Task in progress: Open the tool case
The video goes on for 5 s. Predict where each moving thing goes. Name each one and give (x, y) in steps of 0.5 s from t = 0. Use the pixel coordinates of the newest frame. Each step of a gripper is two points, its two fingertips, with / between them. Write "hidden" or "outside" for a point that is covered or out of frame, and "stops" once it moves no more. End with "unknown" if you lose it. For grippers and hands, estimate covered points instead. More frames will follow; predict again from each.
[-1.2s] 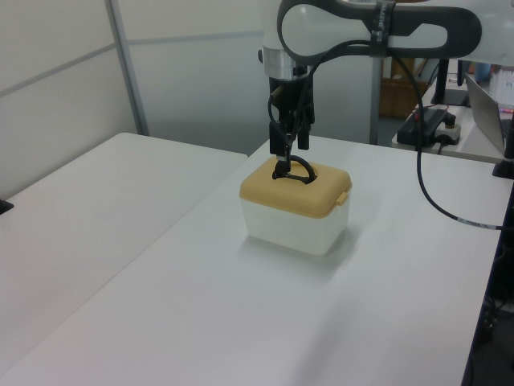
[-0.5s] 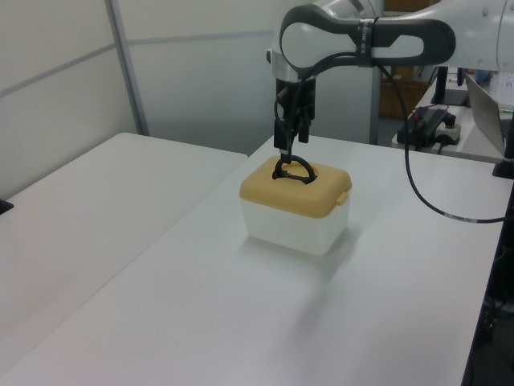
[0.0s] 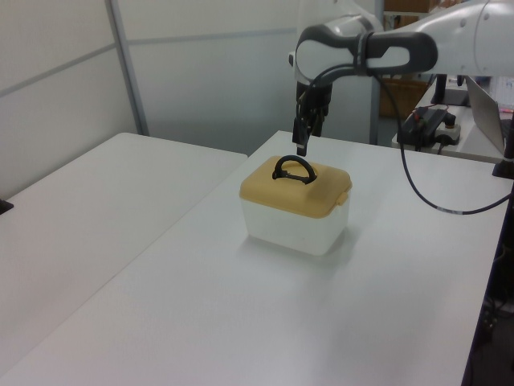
tan tool case lid with black handle: (296, 187) (296, 187) (296, 187) (296, 187) (296, 181) (273, 196) (240, 227) (241, 291) (241, 331) (233, 330) (234, 327)
gripper: (317, 136)/(303, 154) (309, 153)/(295, 172) (301, 164)/(292, 174) (297, 170)/(294, 172) (297, 167)/(295, 169) (287, 158)/(285, 159) (237, 209)/(236, 210) (237, 269)/(236, 271) (237, 312)/(236, 315) (234, 316)/(233, 318) (244, 258)/(233, 277)

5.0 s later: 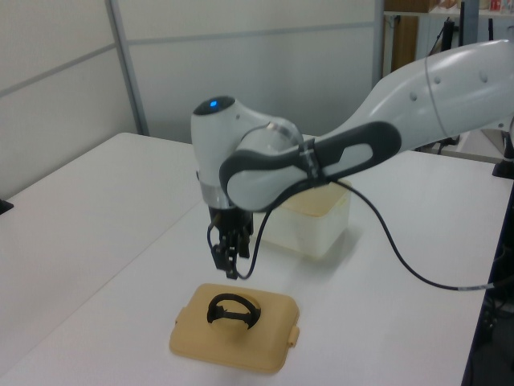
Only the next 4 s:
gripper: (243, 264)/(233, 282) (278, 193)/(260, 218) (308, 155)/(288, 177) (318, 131)/(297, 152) (318, 135)/(296, 156) (318, 137)/(297, 157) (321, 142)/(299, 163) stops

